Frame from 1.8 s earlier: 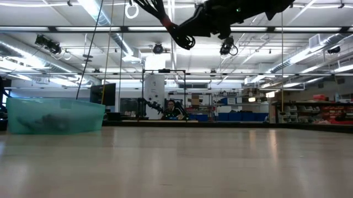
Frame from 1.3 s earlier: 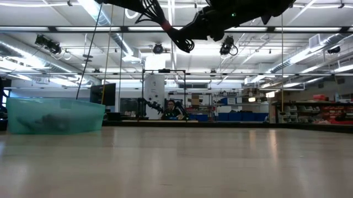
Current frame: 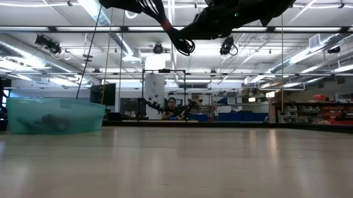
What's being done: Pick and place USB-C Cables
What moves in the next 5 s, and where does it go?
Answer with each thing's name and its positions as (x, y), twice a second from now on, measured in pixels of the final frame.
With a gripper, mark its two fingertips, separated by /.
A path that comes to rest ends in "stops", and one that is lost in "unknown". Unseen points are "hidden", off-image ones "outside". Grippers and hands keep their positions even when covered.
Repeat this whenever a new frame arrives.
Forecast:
black coiled cable with red strap: (167, 26) (167, 27) (168, 28) (169, 29) (168, 30) (140, 38) (103, 63) (98, 70) (95, 60) (84, 68) (72, 80)
robot's left gripper: outside/(142, 11) (135, 5)/(142, 15) (140, 11)/(152, 18) (146, 17)/(153, 20) (149, 20)/(150, 20) (127, 31)/(127, 31) (88, 50)/(88, 50) (84, 57)/(84, 58) (84, 41)/(85, 41) (57, 68)/(58, 68) (51, 73)/(52, 73)
robot's right gripper: (175, 36)/(174, 36) (175, 41)/(175, 41) (175, 38)/(175, 39) (176, 42)/(175, 42) (176, 45)/(176, 44) (177, 48)/(178, 46) (178, 50)/(179, 48) (178, 50)/(179, 47) (180, 54)/(181, 52) (182, 59)/(184, 57) (182, 59)/(184, 57)

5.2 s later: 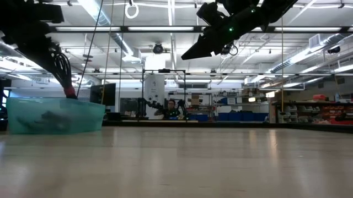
black coiled cable with red strap: (67, 85) (56, 95) (44, 104) (37, 110) stops
small black bundled cable: hidden hidden hidden hidden hidden hidden hidden hidden (47, 46) (57, 75) hidden
robot's left gripper: (54, 72)/(56, 73) (59, 70)/(65, 73) (51, 69)/(58, 69) (16, 72)/(22, 67) outside outside outside outside (47, 54)/(48, 54) (73, 77)/(74, 77) (83, 101)/(86, 101)

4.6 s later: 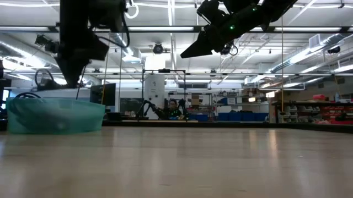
robot's left gripper: (73, 86)/(73, 87) (82, 101)/(87, 101) (78, 93)/(84, 92) (142, 36)/(146, 32) outside outside outside outside (103, 36)/(106, 29) (85, 72)/(90, 69) (79, 82)/(83, 81)
robot's right gripper: (181, 56)/(182, 55) (181, 56)/(182, 55) (180, 53)/(179, 53) (182, 64)/(178, 61) (193, 84)/(191, 83) (189, 76)/(186, 76) (174, 68)/(170, 66) (124, 86)/(122, 83) (131, 94)/(128, 90) (173, 114)/(167, 114) (192, 118)/(187, 118)

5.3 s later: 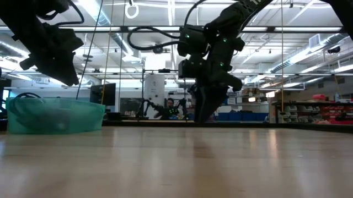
robot's left gripper: (73, 85)/(79, 84) (59, 91)/(68, 89) (55, 96)/(64, 95) (54, 98)/(63, 98) (53, 98)/(62, 98) (53, 99)/(63, 99) (53, 99)/(63, 99) (54, 99)/(61, 99) (50, 93)/(54, 93) (49, 95)/(53, 95) (50, 99)/(54, 100)
robot's right gripper: (201, 122)/(195, 122) (195, 92)/(191, 93) (186, 71)/(181, 73) (185, 70)/(180, 71) (185, 68)/(180, 70) (188, 68)/(182, 71) (189, 69)/(183, 71) (196, 72)/(190, 75) (198, 73)/(191, 76) stops

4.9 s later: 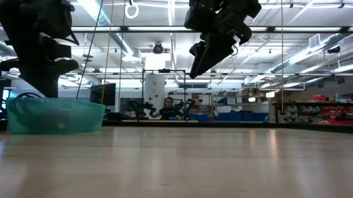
black coiled cable with red strap: (37, 110) (37, 110) (37, 110) (37, 110) (50, 111) (68, 112) (83, 111) (106, 112) (128, 113) (137, 113) (139, 114)
translucent teal plastic bin: (56, 115) (56, 115) (56, 115) (56, 115) (68, 115) (85, 114) (99, 113) (122, 115) (144, 115) (152, 116) (154, 116)
robot's left gripper: (52, 99)/(56, 99) (48, 101)/(52, 102) (50, 105)/(54, 106) (47, 124)/(51, 125) (68, 124)/(68, 124) (93, 116)/(94, 116) (105, 122)/(106, 122) (126, 119)/(126, 119) (146, 126)/(146, 126) (157, 121)/(157, 121) (154, 121)/(161, 119)
robot's right gripper: (198, 73)/(192, 76) (200, 74)/(193, 77) (199, 74)/(193, 77) (199, 74)/(193, 77) (203, 76)/(196, 79) (222, 83)/(213, 86) (173, 58)/(161, 54) (172, 78)/(162, 73) (182, 92)/(173, 88) (195, 100)/(186, 98) (197, 101)/(190, 100)

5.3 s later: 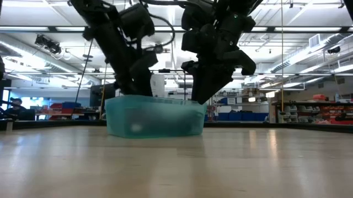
black coiled cable with red strap: (141, 114) (157, 114) (171, 114) (177, 114) (173, 113) (174, 114) (174, 114) (174, 114) (176, 115) (179, 115) (181, 115)
translucent teal plastic bin: (156, 117) (169, 116) (182, 116) (188, 115) (185, 115) stops
robot's left gripper: (149, 108)/(155, 106) (140, 74)/(146, 72) (121, 59)/(127, 57) stops
robot's right gripper: (200, 103)/(194, 102) (209, 124)/(203, 123) (218, 121)/(214, 121) (217, 120)/(216, 120) (210, 116)/(209, 116) (211, 116)/(209, 116) (213, 117)/(212, 117) (214, 117)/(213, 117) (212, 115)/(210, 115) (210, 115)/(207, 114) (207, 113)/(205, 112)

